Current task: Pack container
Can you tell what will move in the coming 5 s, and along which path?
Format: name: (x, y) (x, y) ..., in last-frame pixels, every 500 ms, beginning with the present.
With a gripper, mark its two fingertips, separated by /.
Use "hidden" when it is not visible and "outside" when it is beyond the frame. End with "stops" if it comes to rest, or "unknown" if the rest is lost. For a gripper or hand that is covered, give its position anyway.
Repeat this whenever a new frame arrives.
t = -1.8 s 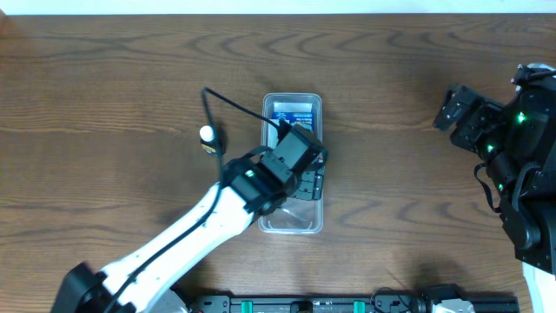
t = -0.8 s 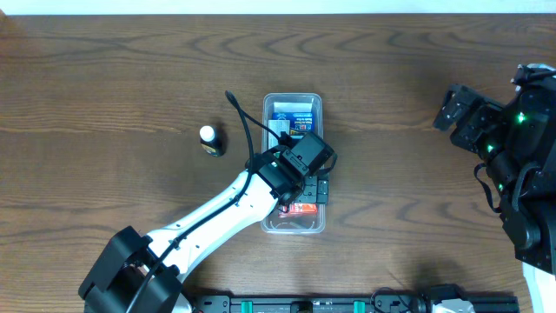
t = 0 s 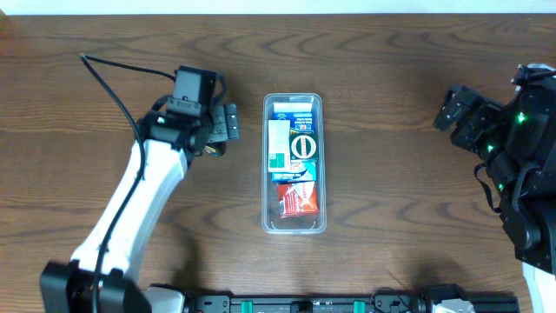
small dark bottle with white cap: (210, 141) (210, 141) (212, 142) (217, 151) (239, 163) hidden hidden hidden hidden hidden (301, 220)
robot's left gripper: (185, 122)/(229, 118) (191, 127)/(222, 125) (204, 130)/(217, 130) (203, 136)/(214, 135) (239, 161)/(251, 161) (286, 193)/(298, 193) (291, 203)/(301, 200) (295, 208)/(306, 204) (294, 209)/(306, 206) (287, 206)/(326, 196) (178, 159)/(230, 146)

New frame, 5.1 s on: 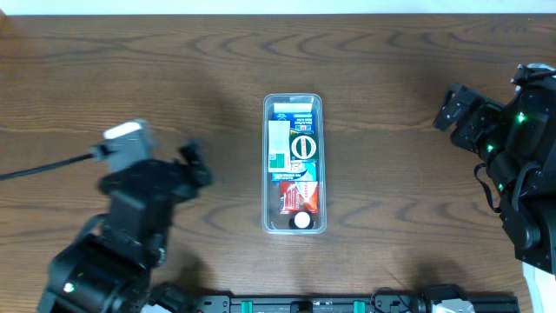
robot's left gripper: (142, 157)/(195, 138) (97, 157)/(151, 132) (101, 158)/(155, 135) (91, 142)/(145, 123) (112, 175)/(162, 163) (126, 183)/(172, 172) (133, 186)/(177, 176) stops
robot's right gripper: (451, 88)/(503, 111) (451, 88)/(503, 111) (451, 88)/(503, 111) (451, 88)/(503, 111) (451, 88)/(503, 111) (451, 88)/(503, 111) (451, 88)/(503, 111) (451, 88)/(503, 111) (450, 91)/(502, 114) (455, 148)/(505, 169) (430, 188)/(479, 196)

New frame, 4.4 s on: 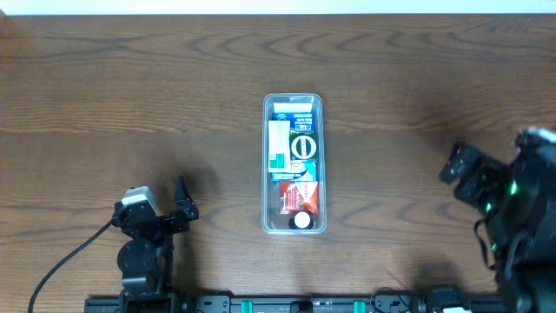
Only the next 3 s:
robot's right gripper: (458, 140)/(510, 164) (431, 185)/(481, 193) (408, 192)/(452, 197) stops

